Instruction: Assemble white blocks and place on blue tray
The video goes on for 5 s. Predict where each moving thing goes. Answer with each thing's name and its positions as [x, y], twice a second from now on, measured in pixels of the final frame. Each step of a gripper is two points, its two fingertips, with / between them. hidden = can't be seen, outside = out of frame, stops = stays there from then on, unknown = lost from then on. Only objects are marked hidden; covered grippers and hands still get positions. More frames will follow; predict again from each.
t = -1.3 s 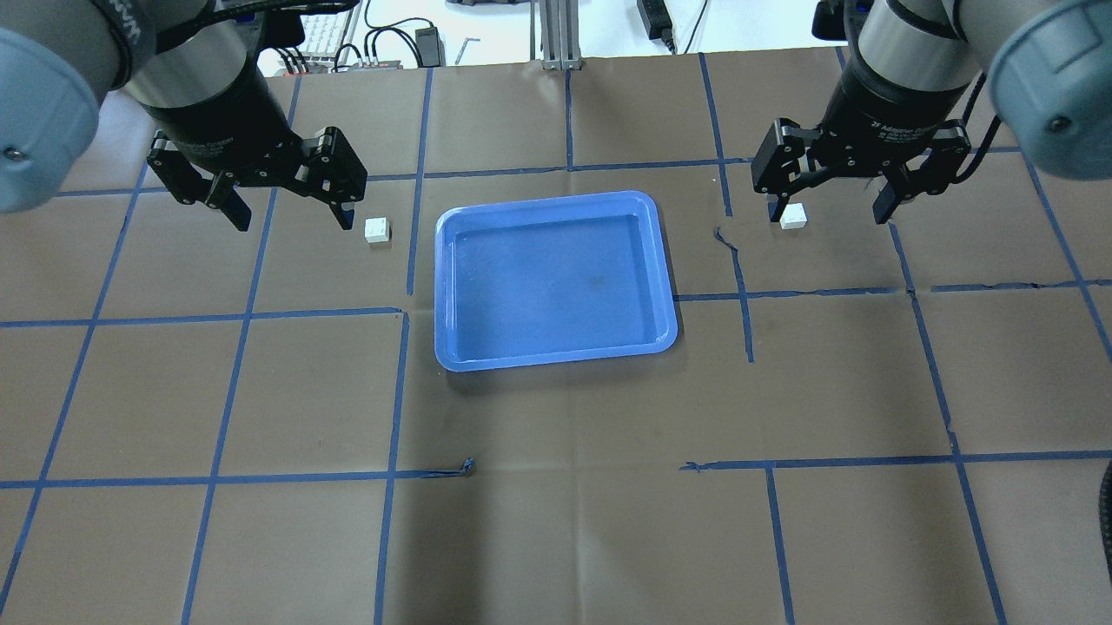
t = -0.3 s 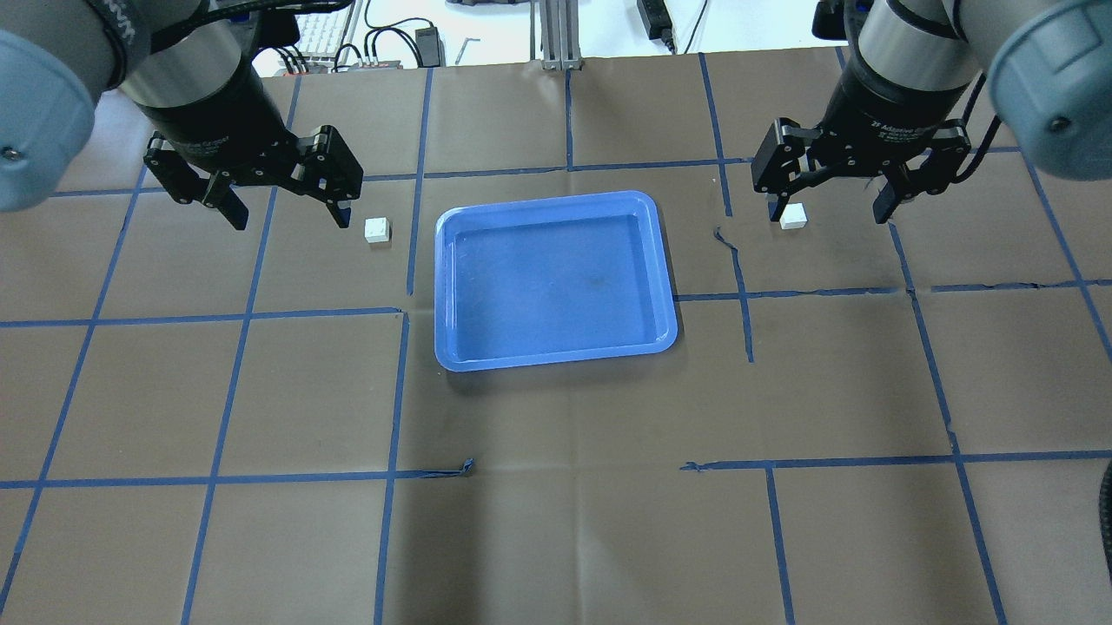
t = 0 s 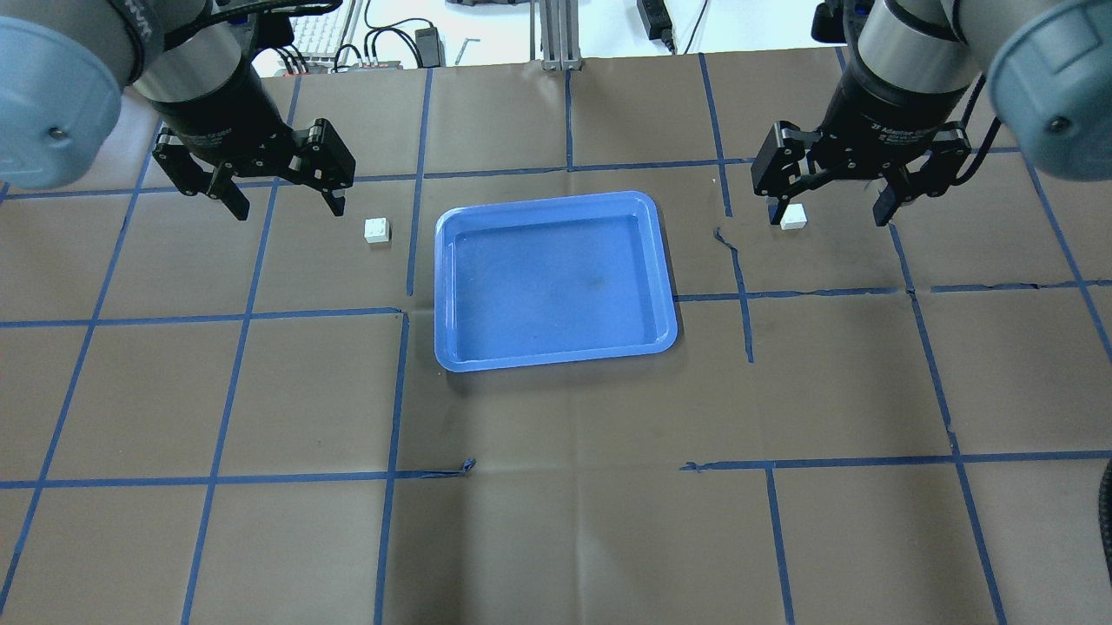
white block: [377, 229] [377, 229] [377, 229] [376, 230] [372, 227] [384, 208] hidden [542, 279] [542, 287] [542, 297] [542, 297]
robot's left gripper: [250, 211]/[338, 206] [296, 203]/[363, 200] [331, 216]/[388, 219] [346, 224]/[394, 227] [362, 227]/[382, 228] [367, 200]/[388, 204] [442, 211]/[457, 226] [519, 256]/[524, 277] [538, 279]/[539, 300] [539, 280]/[540, 310] [513, 242]/[516, 301]
robot's right gripper: [777, 217]/[873, 219] [781, 213]/[875, 206] [818, 204]/[880, 159] [868, 144]/[874, 77] [908, 125]/[884, 65] [882, 193]/[862, 138] [845, 233]/[831, 181] [825, 244]/[814, 194] [810, 248]/[798, 198] [798, 243]/[789, 206] [797, 225]/[792, 206]

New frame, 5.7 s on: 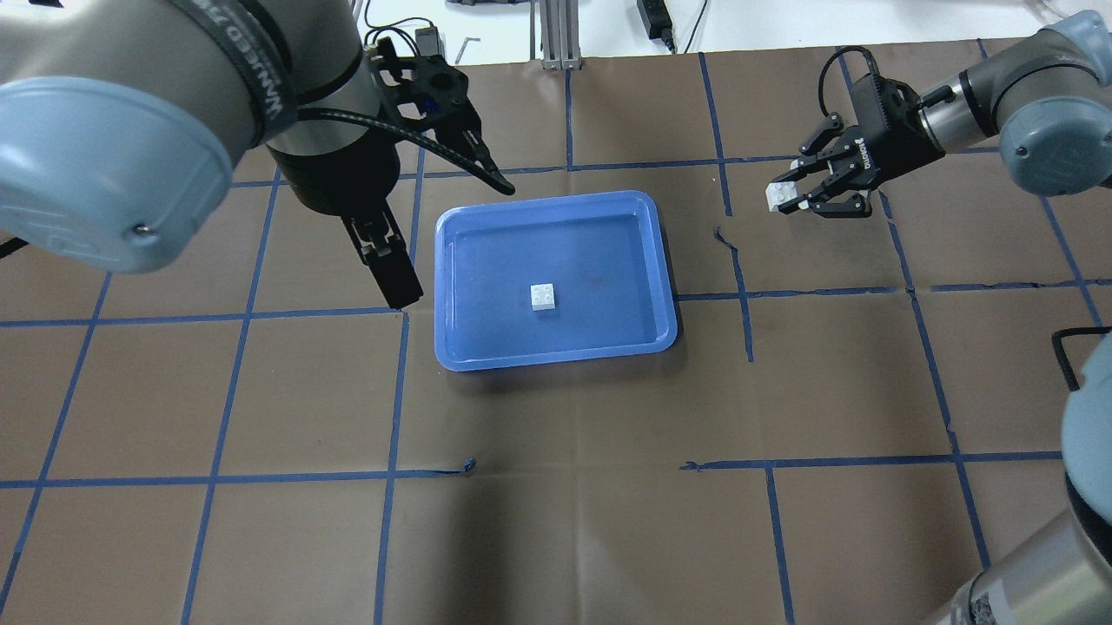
white block: [782, 196] [692, 231] [633, 253] [587, 274] [572, 287] [565, 294] stops
robot's left gripper: [370, 228]/[407, 299] [274, 227]/[360, 249] [255, 226]/[349, 225] [252, 220]/[347, 218] [251, 219]/[346, 216] [249, 219]/[345, 216] stops
robot's right gripper: [778, 211]/[774, 189] [688, 244]/[685, 221] [606, 271]/[606, 249] [577, 289]/[579, 269] [564, 302]/[566, 281] [561, 304]/[564, 284] stops

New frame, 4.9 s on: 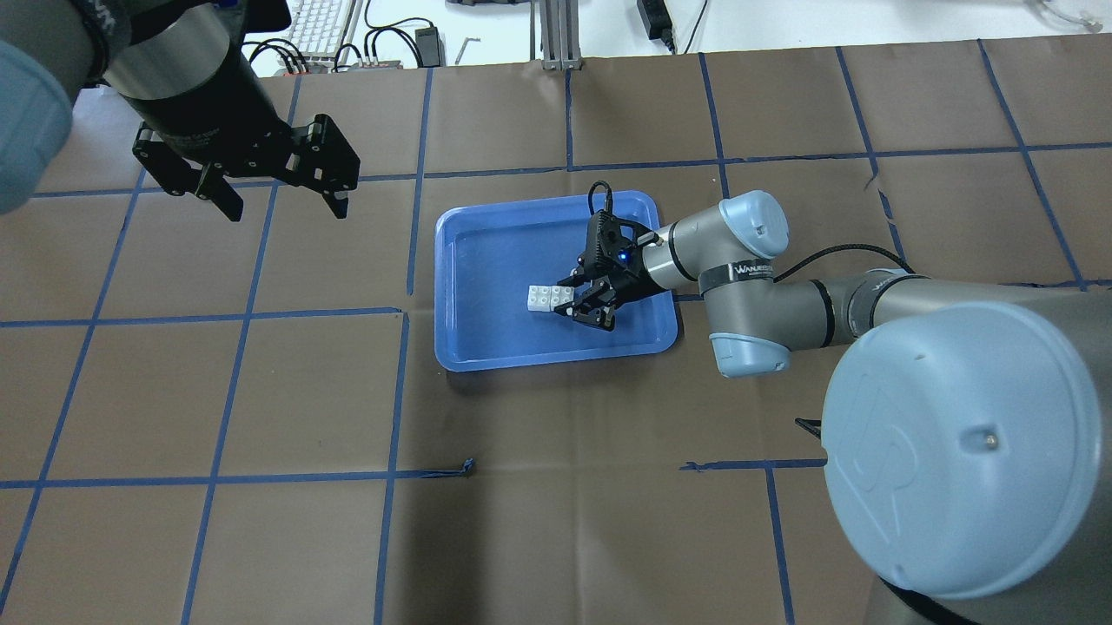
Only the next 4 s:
robot's right gripper: [559, 310]/[562, 287] [559, 312]/[562, 284] [559, 314]/[563, 281] [570, 302]/[581, 251] [622, 277]/[648, 229] [690, 239]/[739, 198] [748, 213]/[828, 192] [766, 201]/[857, 190] [781, 193]/[874, 185]

